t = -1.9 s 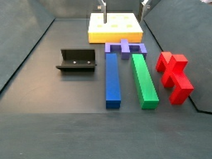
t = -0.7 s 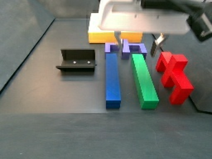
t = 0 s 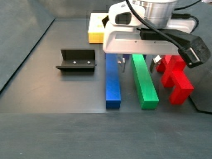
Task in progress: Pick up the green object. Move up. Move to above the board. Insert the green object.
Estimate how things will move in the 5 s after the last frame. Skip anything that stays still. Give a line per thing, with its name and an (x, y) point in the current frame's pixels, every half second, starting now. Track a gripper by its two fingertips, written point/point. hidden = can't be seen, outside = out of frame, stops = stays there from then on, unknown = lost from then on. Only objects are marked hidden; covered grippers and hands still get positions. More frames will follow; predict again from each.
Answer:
green rectangular bar: (144, 81) (144, 81) (144, 81) (144, 81) (144, 81) (143, 81) (143, 81) (143, 82) (144, 82) (144, 74) (157, 44)
gripper: (123, 70)/(149, 70) (125, 72)/(152, 73) (130, 72)/(156, 72) (130, 74)/(157, 74) (129, 74)/(156, 74) (126, 73)/(153, 74) (133, 74)/(145, 74) (134, 74)/(146, 74) (135, 74)/(147, 74) (135, 68)/(147, 68) (145, 33)/(160, 34)

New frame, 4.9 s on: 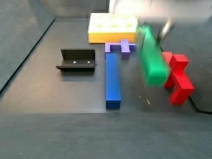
green rectangular bar: (151, 55) (177, 3) hidden hidden hidden hidden hidden hidden (122, 10) (123, 13) (123, 17)
gripper: (141, 44)/(156, 45) outside outside outside outside outside outside outside (116, 2)/(124, 3) (117, 8)/(125, 8) (119, 13)/(127, 13)

